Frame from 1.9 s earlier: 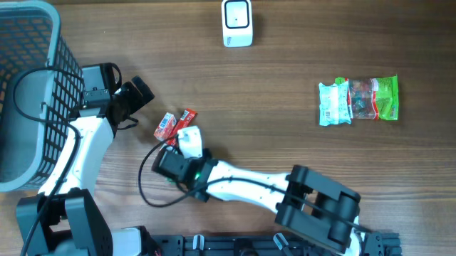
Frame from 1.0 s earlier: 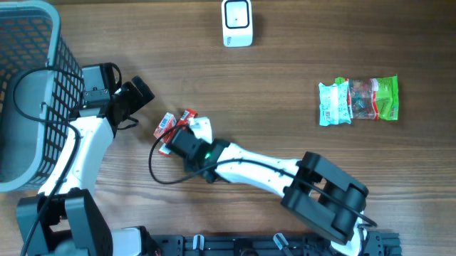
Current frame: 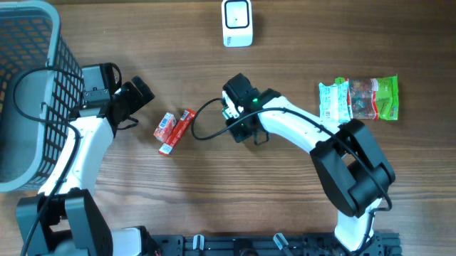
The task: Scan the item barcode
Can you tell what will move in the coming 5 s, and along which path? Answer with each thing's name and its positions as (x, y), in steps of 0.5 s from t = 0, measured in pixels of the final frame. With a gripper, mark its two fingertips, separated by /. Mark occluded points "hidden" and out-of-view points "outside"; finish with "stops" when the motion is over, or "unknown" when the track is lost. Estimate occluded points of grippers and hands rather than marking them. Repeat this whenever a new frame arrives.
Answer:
green and white slim box: (232, 121) (231, 120) (231, 120) (231, 119) (238, 125) (245, 131) (248, 135) (248, 136) (247, 137) (247, 137) (261, 130)
robot's right gripper: (234, 132)/(245, 126) (234, 127)/(245, 120) (236, 128)/(245, 123) (235, 121)/(241, 119) (253, 134)/(260, 134) (256, 121)/(265, 119) (257, 130)/(258, 130) (251, 132)/(254, 132) (238, 136)/(252, 128) (239, 129)/(251, 121) (251, 123)/(261, 120)

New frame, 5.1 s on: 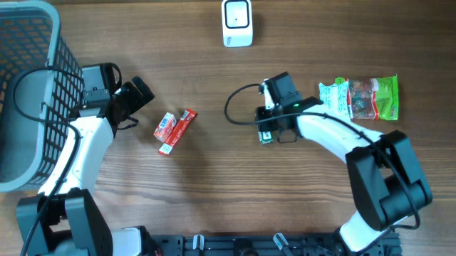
green and white slim box: (264, 128) (265, 127) (266, 127) hidden hidden hidden (252, 120) stops
robot's right gripper: (257, 119)/(268, 118) (264, 117)/(275, 117) (280, 130)/(282, 130) (221, 141)/(229, 141) (248, 140)/(248, 140) (233, 125)/(233, 125) (256, 125)/(271, 104) (257, 131)/(266, 108) (252, 134)/(264, 122) stops

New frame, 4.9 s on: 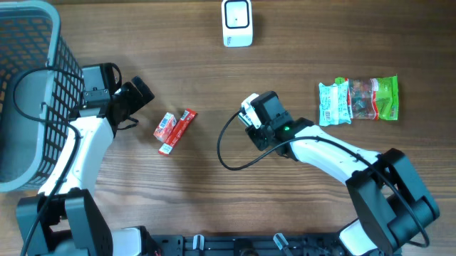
green and white slim box: (249, 122) (249, 122) (238, 114) (226, 107) (235, 95) (237, 90) (247, 78) (254, 70) (235, 84) hidden hidden
robot's right gripper: (252, 130)/(264, 121) (254, 132)/(264, 125) (260, 116)/(266, 111) (241, 113)/(244, 110) (245, 106)/(248, 103) (254, 98)/(256, 95) (258, 90)/(259, 87) (259, 87)/(261, 84) (239, 94)/(243, 88) (252, 77)/(258, 70) (216, 40)/(221, 35)

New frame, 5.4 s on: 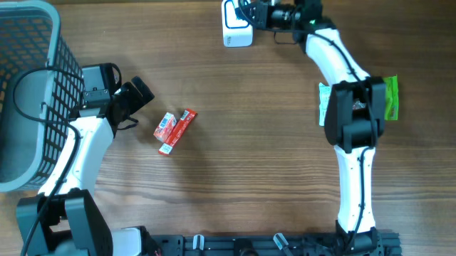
green and white slim box: hidden hidden (243, 15) (244, 12) hidden hidden (356, 122) stops
small red and pink pack: (165, 127) (165, 127) (165, 127) (165, 127) (165, 127) (165, 127) (165, 127) (165, 127) (165, 126) (197, 127) (229, 129)
robot's left gripper: (121, 108)/(147, 89) (121, 108)/(147, 89) (121, 108)/(147, 89) (121, 108)/(147, 89) (121, 108)/(147, 89) (121, 108)/(147, 89) (119, 100)/(146, 81) (149, 116)/(172, 111) (159, 130)/(174, 130) (186, 104)/(187, 104) (214, 105)/(240, 102)
robot's right gripper: (236, 13)/(239, 13) (233, 23)/(235, 25) (235, 25)/(237, 28) (257, 36)/(261, 37) (306, 81)/(313, 81) (347, 112)/(364, 114) (337, 105)/(360, 109) (312, 83)/(346, 94) (309, 92)/(342, 102) (309, 92)/(342, 102) (295, 98)/(325, 108)

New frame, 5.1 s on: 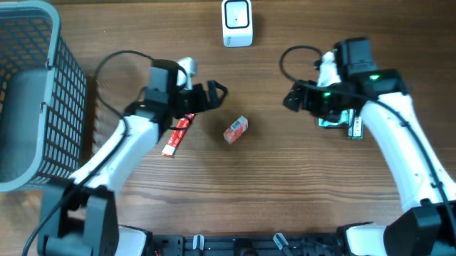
small red and pink pack: (236, 129) (229, 124) (223, 119) (223, 119) (222, 118) (240, 106) (243, 27) (242, 7) hidden (242, 7) (279, 37)
robot's left gripper: (199, 97)/(226, 91) (151, 120)/(178, 106) (142, 120)/(171, 107) stops
robot's right gripper: (283, 103)/(307, 110) (241, 139)/(242, 139) (226, 117)/(228, 118) (226, 119)/(236, 127) (229, 122)/(231, 123) (251, 110)/(252, 110) (243, 15)/(243, 15) (250, 11)/(250, 10) (241, 13)/(241, 12) (243, 8)/(243, 7) (291, 43)/(291, 42)

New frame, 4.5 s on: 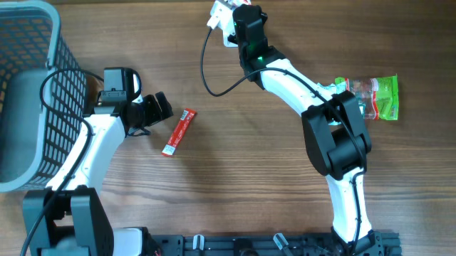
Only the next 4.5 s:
green and white slim box: (356, 122) (356, 122) (370, 129) stops
small red and pink pack: (242, 7) (279, 37) (351, 119) (353, 123) stops
long red stick packet: (179, 132) (179, 132) (179, 132) (179, 132) (185, 131) (191, 129) (197, 127) (196, 131) stops
robot's left gripper: (141, 121)/(170, 107) (141, 121)/(170, 107) (141, 121)/(170, 107) (141, 121)/(170, 107) (163, 135)/(164, 135) (211, 143)/(213, 143) (174, 116)/(178, 114) (174, 113)/(178, 112) stops
robot's right gripper: (243, 8)/(243, 7) (291, 43)/(291, 42) (336, 100)/(363, 98) (224, 104)/(252, 110) (230, 111)/(255, 115) (230, 112)/(256, 115) (227, 115)/(250, 109) (214, 133)/(229, 127) (204, 141)/(219, 140) (201, 146)/(213, 145)

